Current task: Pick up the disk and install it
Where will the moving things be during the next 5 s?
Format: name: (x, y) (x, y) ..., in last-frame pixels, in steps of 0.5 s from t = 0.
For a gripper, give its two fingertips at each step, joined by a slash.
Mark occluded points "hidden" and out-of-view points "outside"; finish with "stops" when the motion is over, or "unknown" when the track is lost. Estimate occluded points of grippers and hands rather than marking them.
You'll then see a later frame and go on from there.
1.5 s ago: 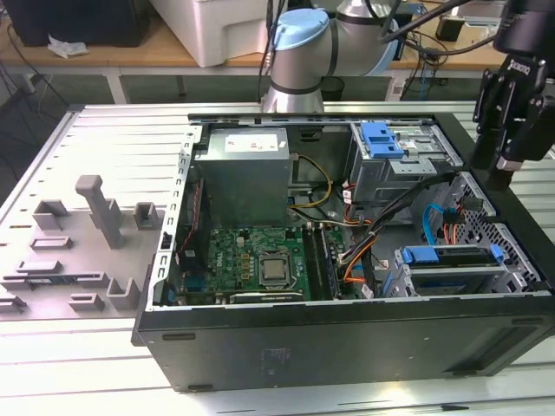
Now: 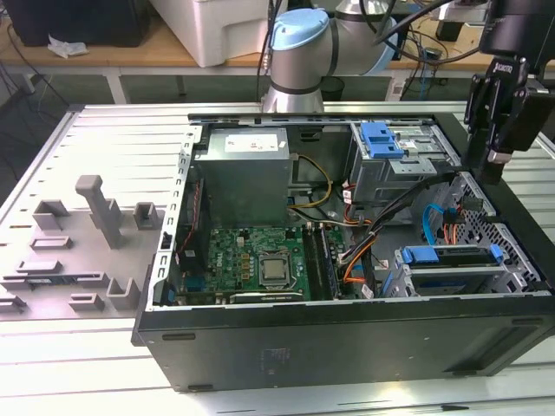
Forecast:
gripper: (474, 164)/(488, 178) (474, 165)/(488, 178) (474, 165)/(488, 178) (476, 169)/(484, 177) (474, 173)/(482, 179) (470, 176)/(477, 182) (469, 179)/(476, 185) (469, 181)/(477, 188) (469, 184)/(476, 191) (471, 187)/(478, 194) (469, 189)/(476, 195)

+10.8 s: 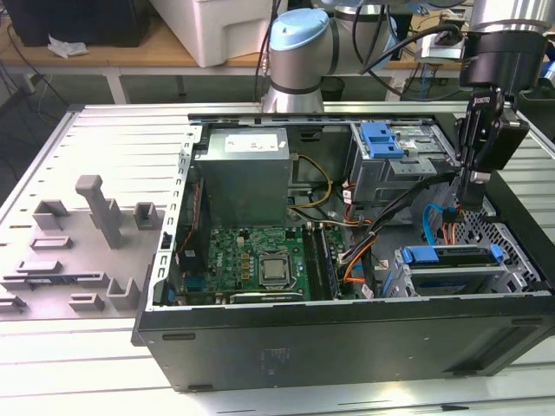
black power cable connector: (470, 205) (469, 205) (466, 207) (465, 207) (464, 207) (466, 208) (466, 209) (465, 210) (465, 212) stops
gripper: (471, 197)/(473, 199) (471, 198)/(473, 199) (468, 200)/(470, 201) (466, 200)/(468, 201) (466, 199)/(468, 201) (467, 200)/(469, 201) (468, 201)/(471, 203) (466, 203)/(469, 205) (467, 205)/(470, 206) (468, 209)/(471, 211) (463, 203)/(466, 205)

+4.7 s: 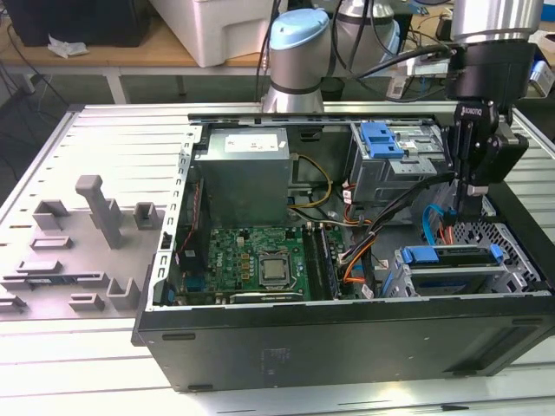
black power cable connector: (467, 216) (467, 216) (468, 219) (470, 224) (470, 224) (471, 225) (471, 228) (473, 231) stops
gripper: (467, 209)/(470, 211) (464, 201)/(466, 203) (471, 213)/(474, 216) (472, 216)/(475, 219) (472, 216)/(475, 219) (473, 217)/(476, 220) (474, 219)/(477, 222) (476, 222)/(479, 226) (477, 225)/(480, 228) stops

